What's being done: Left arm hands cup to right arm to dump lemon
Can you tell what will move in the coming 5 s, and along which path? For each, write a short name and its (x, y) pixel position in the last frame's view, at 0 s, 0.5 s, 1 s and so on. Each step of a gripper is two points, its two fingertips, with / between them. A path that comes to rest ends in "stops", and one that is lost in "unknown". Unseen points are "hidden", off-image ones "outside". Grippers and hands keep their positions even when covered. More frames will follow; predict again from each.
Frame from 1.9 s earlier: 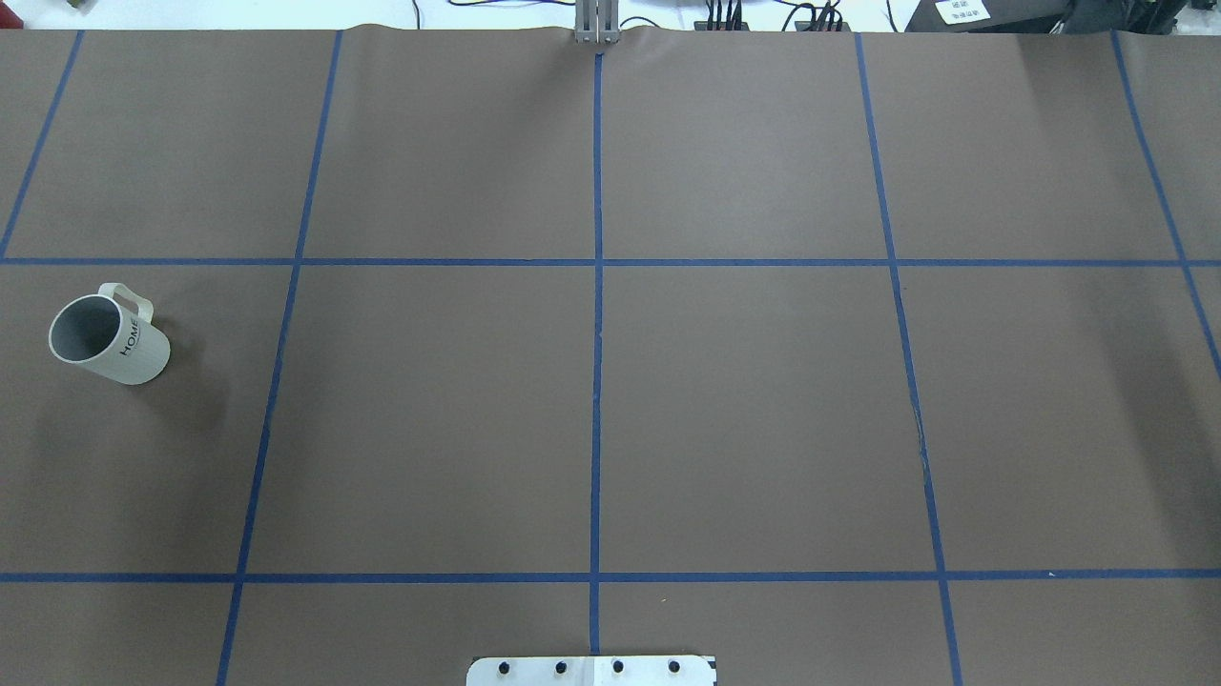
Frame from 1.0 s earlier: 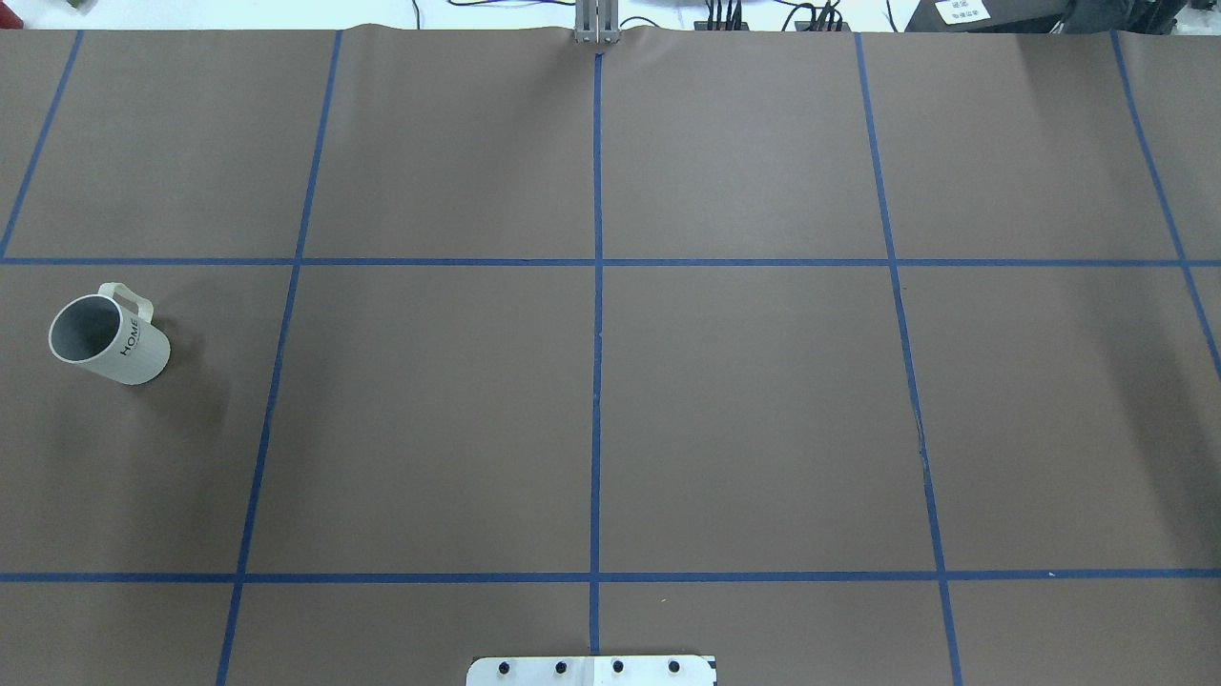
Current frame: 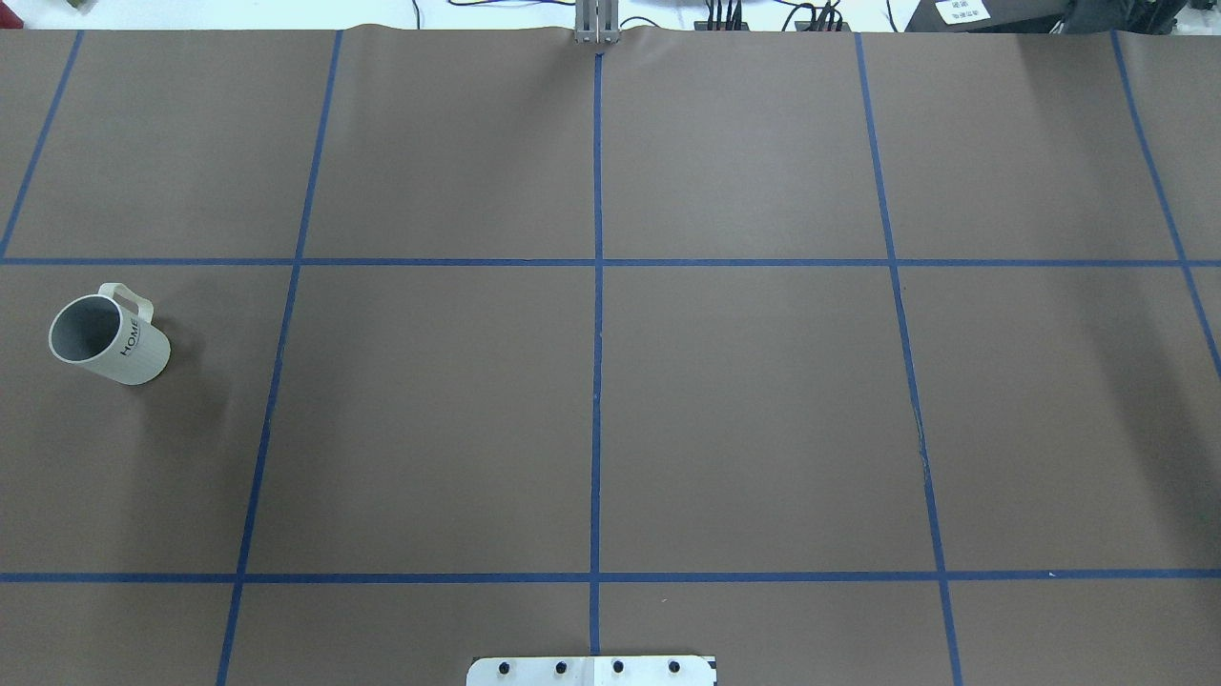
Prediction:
white mug: (111, 337) (111, 337) (111, 337) (111, 337) (111, 337) (111, 337) (125, 334) (196, 257) (275, 173) (340, 113) (414, 70)
robot's left gripper: outside outside/(31, 258) outside/(69, 298) (13, 333)/(88, 323) (22, 338)/(92, 330) (53, 338)/(92, 333) (89, 334)/(92, 333) (150, 257)/(153, 257) (235, 167)/(238, 166) (307, 108)/(309, 107) (376, 79)/(378, 77)
robot's right gripper: outside outside outside outside outside outside outside outside (1079, 136)/(1145, 117) (890, 115)/(955, 88) (752, 154)/(818, 122)

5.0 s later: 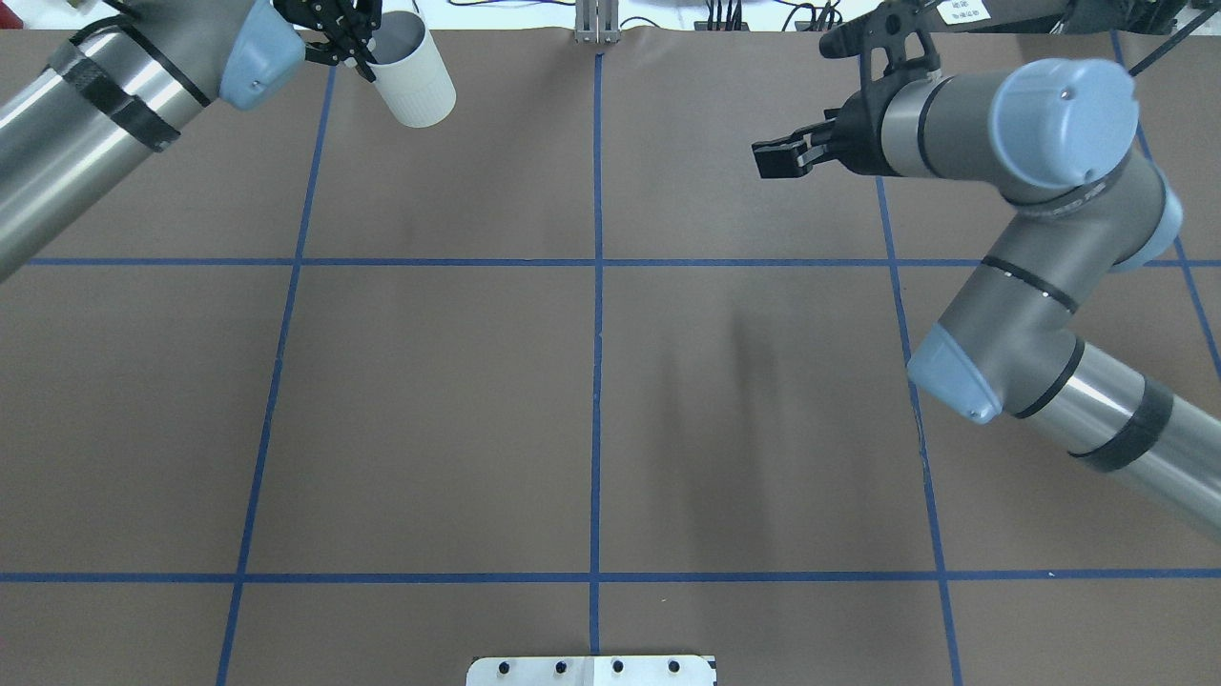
white mug: (408, 69) (476, 88) (537, 104) (584, 112) (612, 134) (639, 156) (660, 175) (661, 181) stops
robot's left gripper: (371, 80)/(374, 78) (444, 97)/(446, 95) (504, 115)/(507, 113) (552, 124)/(554, 122) (598, 154)/(600, 152) (616, 175)/(618, 173) (626, 189)/(628, 186) (628, 193)/(630, 191) (631, 202)/(634, 200) (633, 201)/(636, 199) (625, 205)/(642, 189)
robot's right gripper: (759, 151)/(825, 119) (688, 190)/(755, 153) (647, 210)/(714, 168) (629, 219)/(695, 172) stops

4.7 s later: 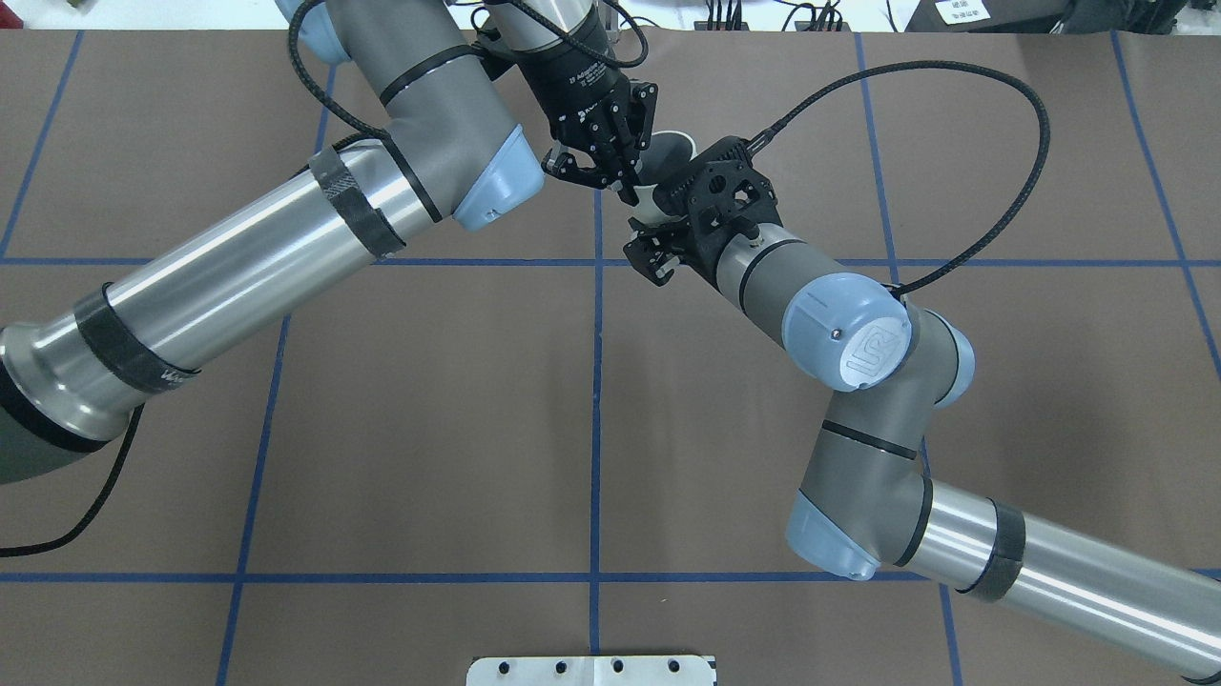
white mug: (666, 183) (669, 181) (679, 178) (836, 161) (1037, 148) hidden hidden hidden hidden hidden hidden
robot's left gripper: (633, 201)/(635, 199) (617, 210)/(653, 177) (577, 177)/(639, 117) (526, 132)/(585, 70) (504, 110)/(562, 46) (491, 94)/(549, 28) (483, 87)/(540, 20) (456, 63)/outside (357, 46)/outside (237, 90)/(307, 42) (186, 107)/(269, 73)
robot's right gripper: (634, 221)/(697, 178) (634, 219)/(692, 179) (655, 216)/(713, 177) (803, 178)/(867, 147) (1000, 162)/(1071, 136) (1137, 187)/(1206, 166) outside outside outside outside outside

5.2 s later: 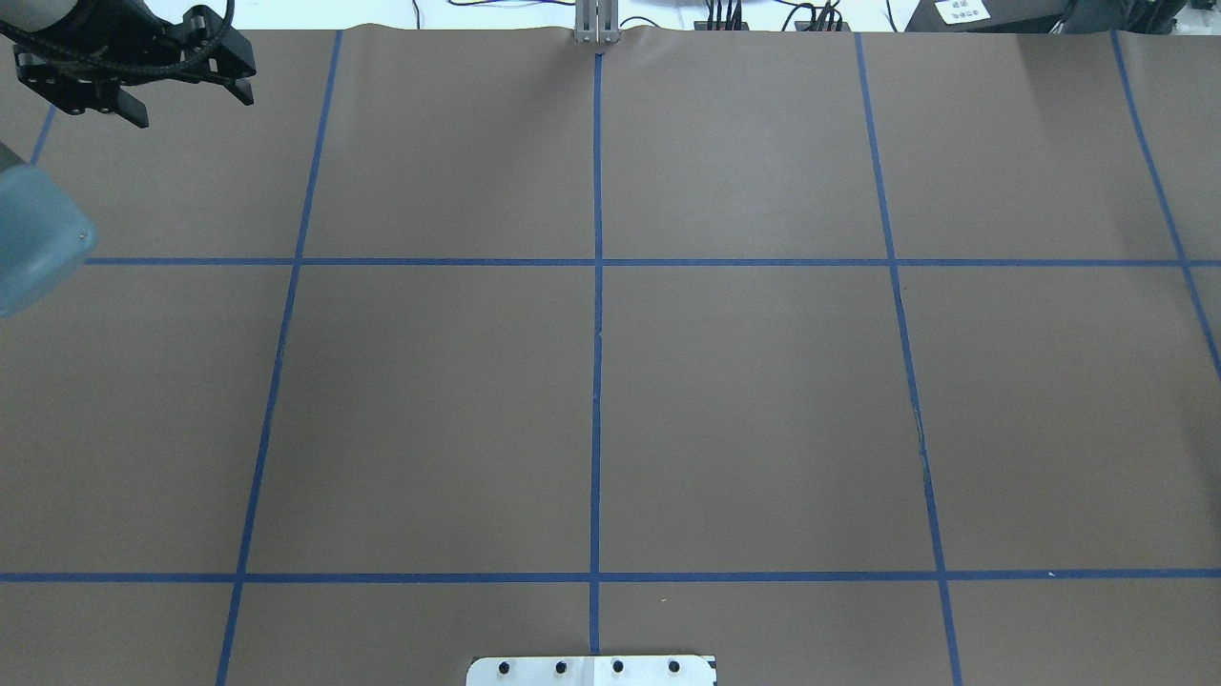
robot's left gripper: (154, 116)/(248, 95) (147, 123)/(248, 109) (149, 121)/(250, 107) (154, 114)/(256, 100) (165, 93)/(272, 79) (170, 83)/(281, 68) (173, 82)/(284, 68) (176, 79)/(287, 65) (176, 79)/(288, 64) (181, 84)/(292, 70) (186, 89)/(296, 75)

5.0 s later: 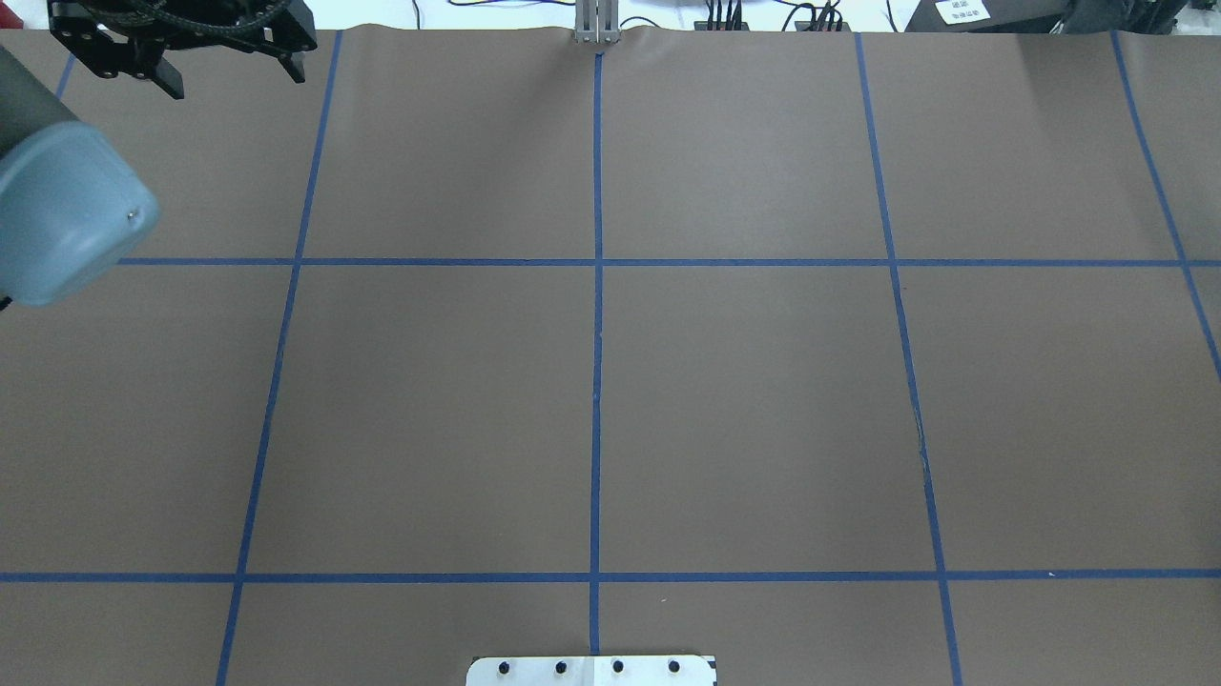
white mug: hidden hidden hidden hidden hidden (1120, 19) (915, 68) (825, 111) (778, 139) (728, 157) (702, 171)
robot's left gripper: (185, 88)/(296, 75) (187, 91)/(297, 78) (203, 110)/(311, 98) (242, 134)/(347, 122) (346, 156)/(439, 125) (431, 145)/(516, 92) (475, 113)/(557, 49) (447, 141)/(520, 91) (466, 165)/(537, 110) (503, 161)/(575, 106) (524, 170)/(596, 117)
robot's right gripper: outside outside outside outside outside (1051, 41)/(1124, 30) (854, 105)/(929, 86) (769, 147)/(844, 126) (722, 185)/(796, 160) (681, 196)/(755, 168) (677, 206)/(748, 174)

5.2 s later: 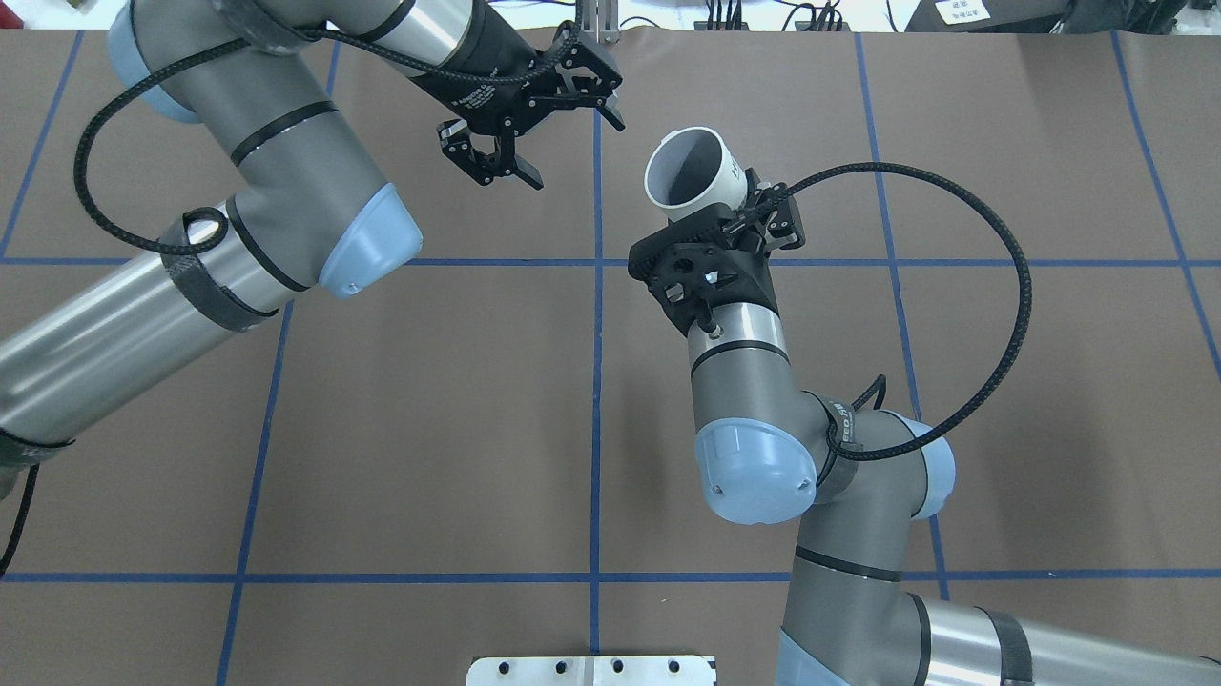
white mug: (698, 177) (696, 180) (692, 182) (689, 183) (689, 183) (689, 183) (689, 183) (690, 183) (692, 174) (633, 122) (552, 53)
robot's left gripper: (541, 179)/(615, 126) (568, 191)/(642, 141) (593, 204)/(662, 160) (616, 217)/(672, 183) (628, 216)/(670, 191) (637, 215)/(668, 196) (645, 213)/(668, 199) (655, 210)/(659, 208) (653, 205)/(657, 203) (625, 154)/(629, 152) (538, 56)/(542, 53)

